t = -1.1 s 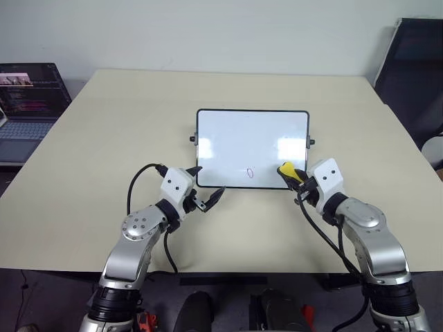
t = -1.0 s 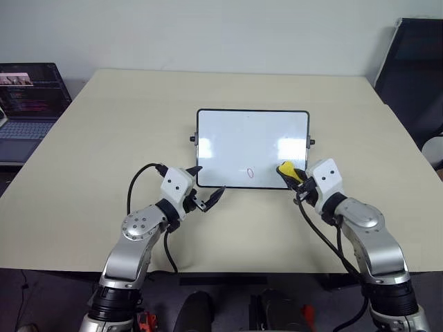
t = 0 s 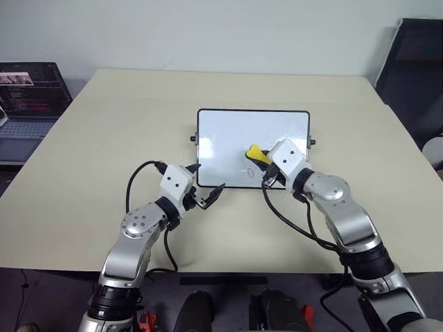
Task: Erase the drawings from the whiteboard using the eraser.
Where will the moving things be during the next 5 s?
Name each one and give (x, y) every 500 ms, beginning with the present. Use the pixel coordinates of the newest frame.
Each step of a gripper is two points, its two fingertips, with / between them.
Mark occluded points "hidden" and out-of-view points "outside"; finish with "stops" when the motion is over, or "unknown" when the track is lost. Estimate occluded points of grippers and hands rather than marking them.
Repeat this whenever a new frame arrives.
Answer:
yellow and black eraser: (258, 156) (253, 158) (253, 166) (252, 174) (255, 170) (255, 168) (253, 179) (265, 178) (294, 169) (316, 181) (330, 196)
left gripper: (201, 164)/(225, 183) (200, 166)/(224, 185) (197, 169)/(222, 188) (198, 171)/(223, 189) (199, 170)/(224, 189) (198, 170)/(222, 188) (195, 171)/(221, 189) (199, 171)/(223, 189) (206, 167)/(230, 186) (214, 166)/(236, 187) (233, 173)/(249, 198)
right gripper: (246, 155)/(260, 150) (242, 158)/(256, 153) (244, 167)/(258, 161) (245, 177)/(258, 169) (249, 175)/(261, 165) (251, 173)/(261, 163) (249, 184)/(259, 174) (260, 182)/(271, 173) (284, 168)/(298, 163) (305, 179)/(320, 175) (320, 196)/(335, 190)

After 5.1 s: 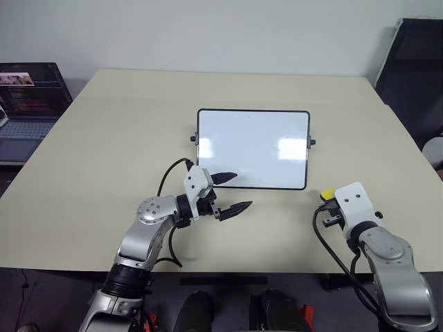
left gripper: (237, 175)/(253, 201) (244, 184)/(256, 215) (244, 190)/(254, 222) (242, 193)/(252, 224) (242, 192)/(251, 224) (240, 188)/(250, 220) (239, 184)/(250, 216) (239, 183)/(250, 215) (221, 167)/(238, 193) (182, 162)/(209, 177) (162, 165)/(193, 174)
right gripper: (323, 200)/(338, 194) (326, 206)/(341, 199) (323, 202)/(338, 195) (317, 199)/(331, 191) (320, 197)/(333, 188) (323, 194)/(336, 185) (323, 194)/(336, 185) (320, 197)/(344, 181) (332, 189)/(366, 178) (347, 180)/(386, 177) (367, 177)/(406, 178)

